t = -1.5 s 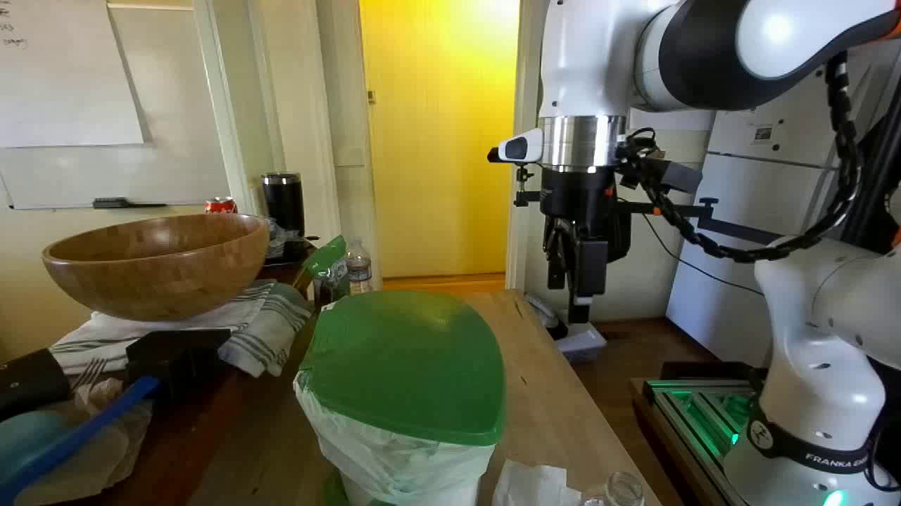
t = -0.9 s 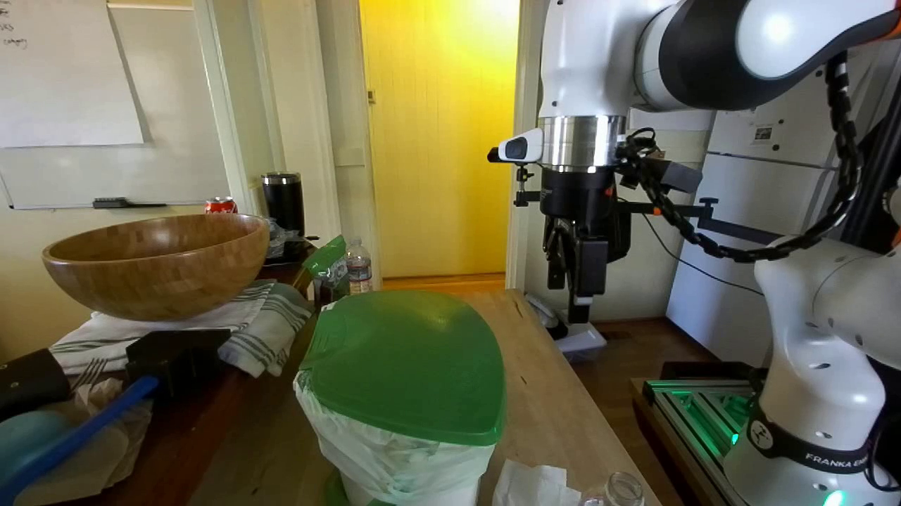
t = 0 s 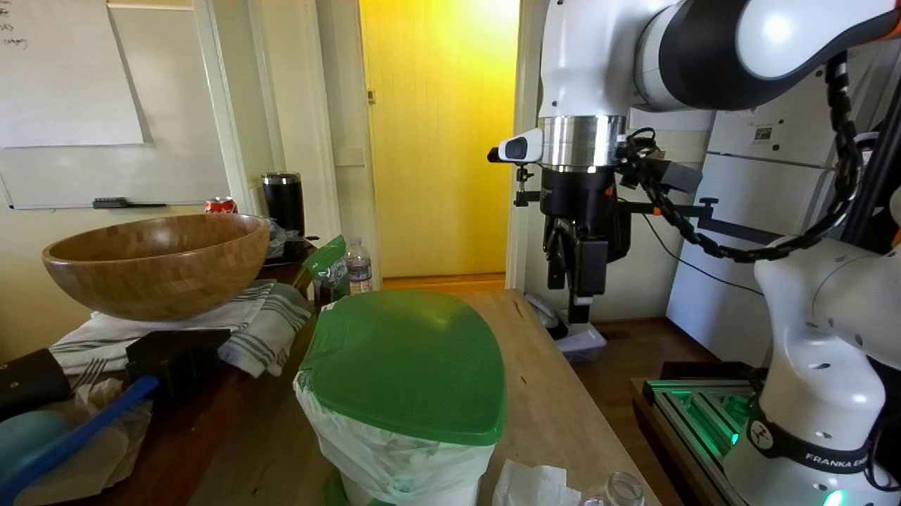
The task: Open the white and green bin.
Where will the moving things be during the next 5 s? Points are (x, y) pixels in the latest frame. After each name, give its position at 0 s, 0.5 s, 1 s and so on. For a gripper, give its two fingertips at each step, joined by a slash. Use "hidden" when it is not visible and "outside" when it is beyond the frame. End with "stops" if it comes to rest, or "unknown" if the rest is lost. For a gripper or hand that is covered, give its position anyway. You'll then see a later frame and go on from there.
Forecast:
gripper: (555, 289)/(575, 320) (555, 289)/(575, 320) (555, 289)/(575, 320) (554, 289)/(575, 320) (536, 313)/(541, 340) (522, 316)/(514, 336) (512, 307)/(498, 319) (513, 312)/(493, 317) (515, 329)/(491, 334) (504, 336)/(483, 341) (490, 338)/(474, 340)

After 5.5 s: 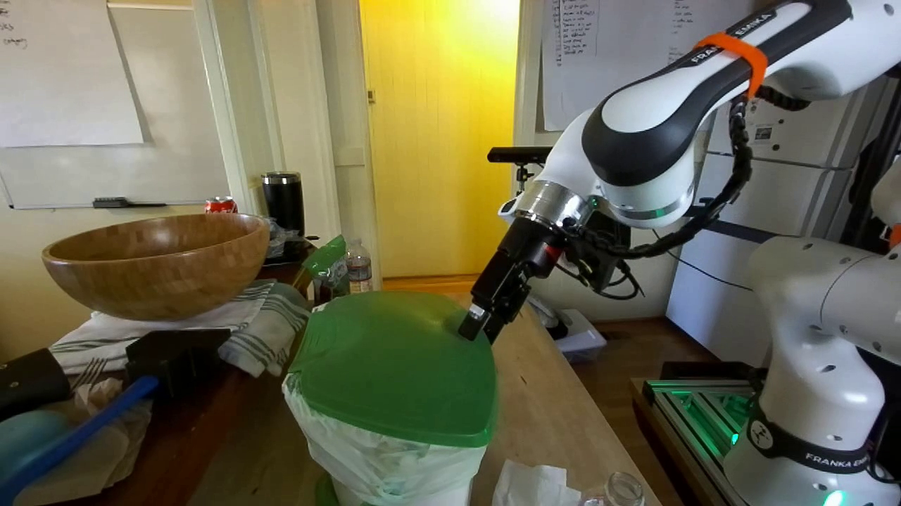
green bin lid: (396, 364) (393, 365) (381, 374) (377, 379) (375, 383) (374, 388) (375, 392) (376, 393) (375, 388) (376, 380) (375, 391)
white bin with liner: (393, 432) (390, 433) (378, 439) (374, 442) (372, 445) stops
gripper: (483, 345)/(466, 340) (477, 356)/(461, 344) (474, 365)/(462, 353) (473, 367)/(462, 355) (476, 374)/(464, 361) (479, 378)/(465, 367) (483, 388)/(469, 377) (487, 388)/(472, 380) (488, 378)/(475, 366) (492, 358)/(482, 344) (512, 341)/(508, 326)

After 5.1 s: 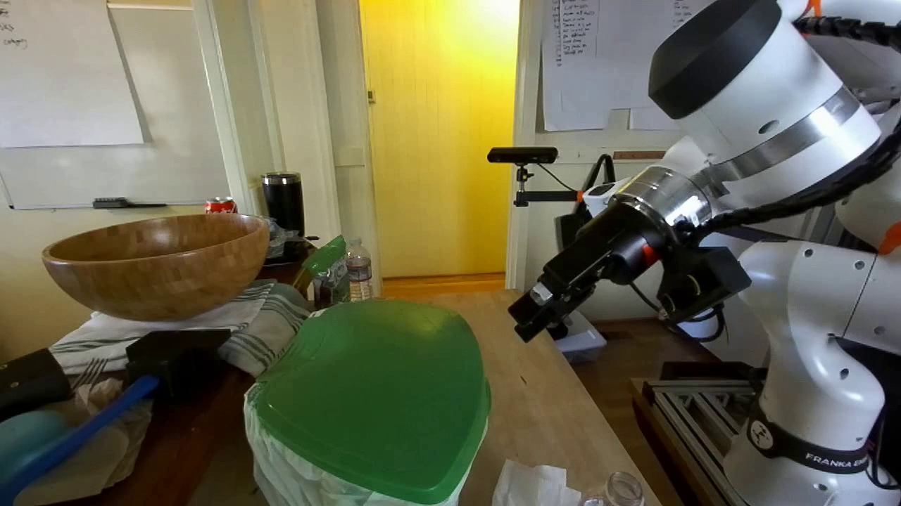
gripper: (518, 336)/(515, 321) (532, 342)/(520, 328) (527, 338)/(514, 321) (530, 354)/(517, 338) (530, 358)/(516, 342) (522, 365)/(509, 346) (511, 366)/(498, 344) (504, 376)/(491, 351) (499, 375)/(487, 347) stops

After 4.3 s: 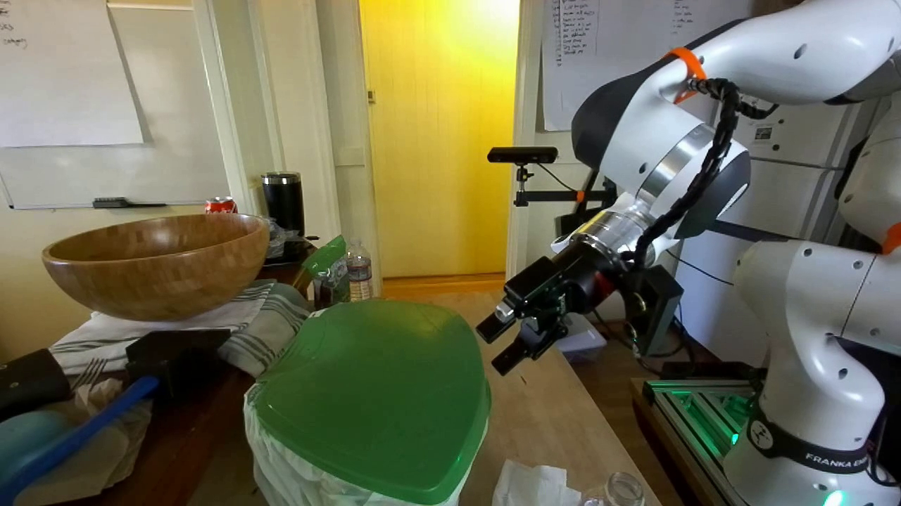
gripper: (496, 371)/(484, 340) (494, 369)/(483, 337) (496, 382)/(482, 355) (490, 392)/(478, 363) (483, 391)/(471, 360) (481, 388)/(471, 357) (490, 399)/(480, 370) (493, 403)/(482, 374) (497, 413)/(484, 384) (496, 417)/(483, 387) (497, 420)/(486, 391)

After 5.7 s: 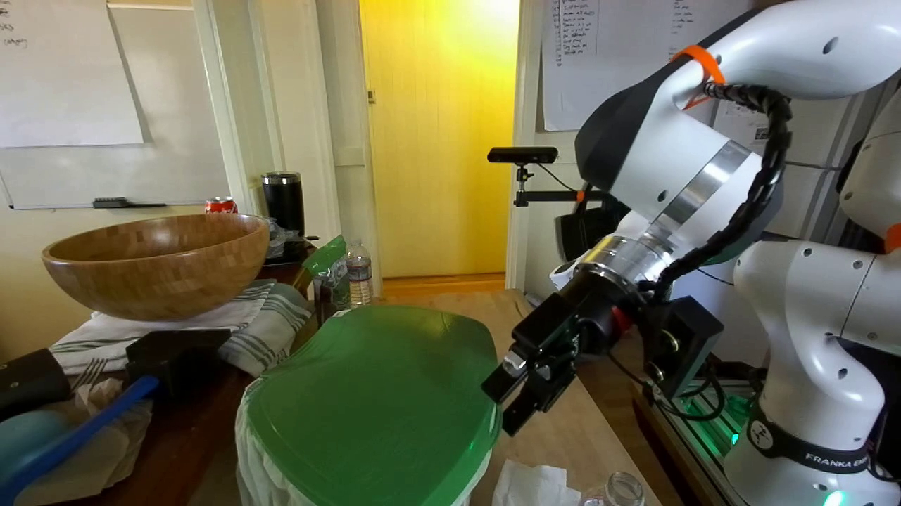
green bin lid: (377, 405) (377, 405) (379, 402) (379, 392) (378, 377) (370, 352) (360, 329) (344, 314) (328, 299) (313, 288) (297, 282)
gripper: (504, 431)/(493, 401) (506, 433)/(494, 400) (508, 429)/(497, 391) (499, 393)/(488, 346) (485, 359)/(476, 305) (470, 329)/(462, 266) (443, 269)/(433, 192) (417, 256)/(400, 178) (387, 247)/(367, 163) (368, 235)/(345, 149) (346, 217)/(319, 130)

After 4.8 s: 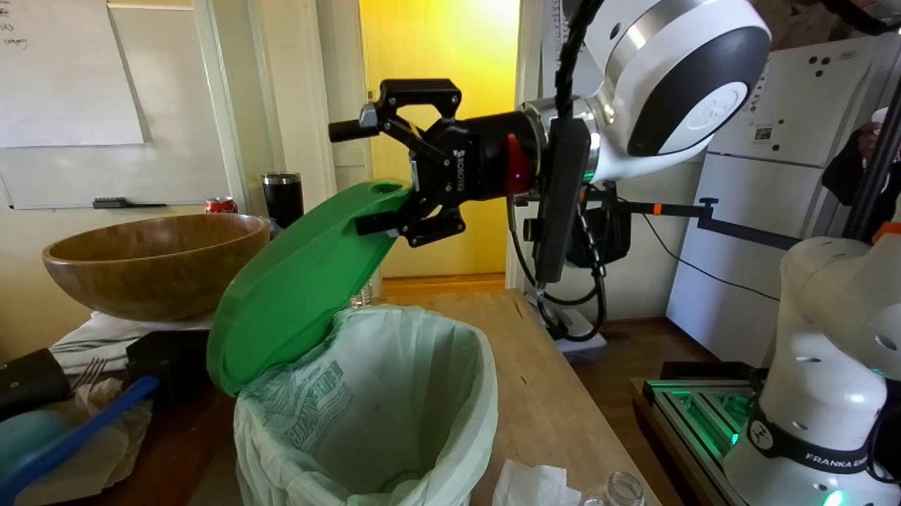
green bin lid: (304, 284) (288, 278) (275, 274) (269, 272) (269, 274) (276, 280) (288, 285) (298, 285) (308, 288) (304, 286) (291, 278)
gripper: (354, 227)/(329, 141) (334, 219)/(304, 133) (321, 228)/(287, 147) (317, 221)/(283, 140) (311, 224)/(275, 144) (311, 260)/(271, 180) (319, 278)/(276, 196) (326, 269)/(284, 184) (335, 281)/(294, 198) (342, 264)/(305, 179) (329, 223)/(293, 137)

